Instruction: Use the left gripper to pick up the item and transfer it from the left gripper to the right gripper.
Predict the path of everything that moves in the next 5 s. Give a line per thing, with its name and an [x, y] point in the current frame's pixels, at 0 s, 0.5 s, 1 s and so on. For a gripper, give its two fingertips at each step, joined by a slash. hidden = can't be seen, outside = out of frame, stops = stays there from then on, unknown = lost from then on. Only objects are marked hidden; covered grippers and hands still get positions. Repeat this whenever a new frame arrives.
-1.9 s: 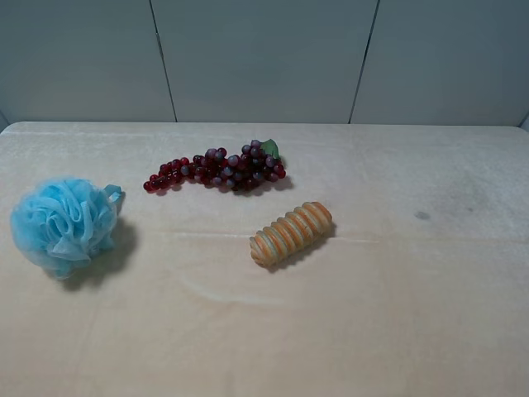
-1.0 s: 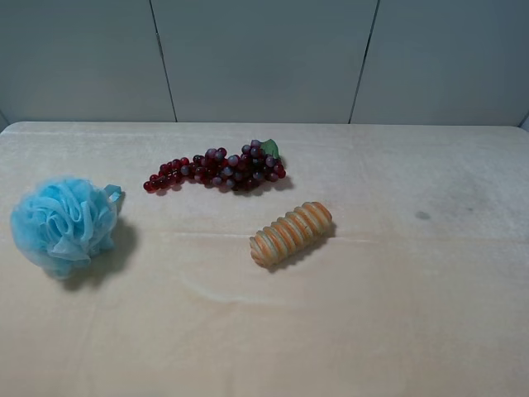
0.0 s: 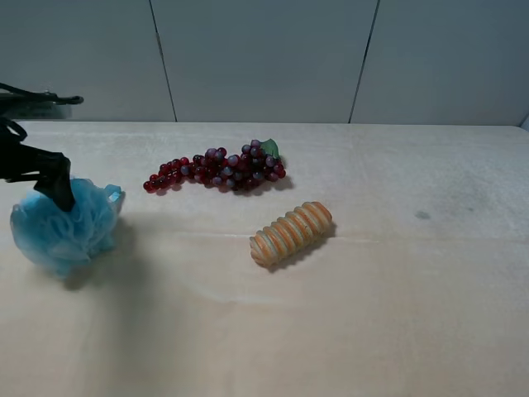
blue mesh bath sponge: [65, 226] [77, 228] [75, 218] [94, 156] [212, 127] [262, 113] [279, 108] [278, 105] [274, 94] stops
left gripper: [69, 210]/[0, 212] [104, 228]/[55, 232] [95, 209]/[75, 213] [112, 137]/[95, 147] [222, 99]/[207, 111] [269, 82]/[254, 94] [283, 74]/[269, 87] [283, 71]/[268, 85] [279, 62]/[265, 76] [297, 61]/[252, 111] [237, 47]/[187, 117]
right gripper: outside outside outside outside [478, 193]/[527, 122] [395, 189]/[447, 118] [306, 183]/[349, 104] [279, 148]/[310, 94] [286, 113]/[294, 98] stops

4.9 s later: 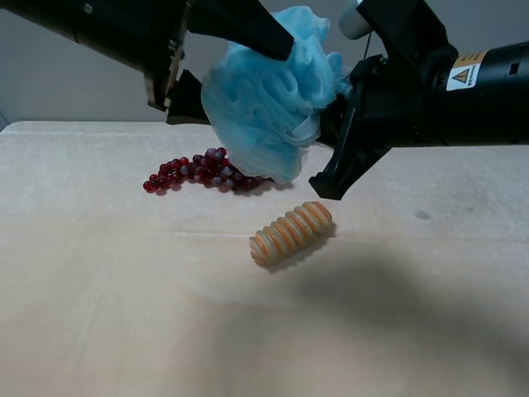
blue mesh bath sponge: [274, 93] [274, 93] [274, 93] [274, 93] [274, 93] [331, 102] [399, 143] [422, 183] [414, 196] [416, 195] [419, 198]
left gripper: [290, 50]/[230, 120] [67, 36]/[50, 107] outside outside outside outside outside outside outside outside outside
right gripper: [286, 113]/[294, 98] [286, 113]/[294, 98] [286, 113]/[294, 98] [286, 113]/[294, 98] [286, 113]/[294, 97] [337, 120]/[345, 107] [396, 161]/[404, 150] [415, 201]/[422, 190] [408, 203]/[440, 195] [436, 173]/[500, 174] [497, 204]/[527, 204]

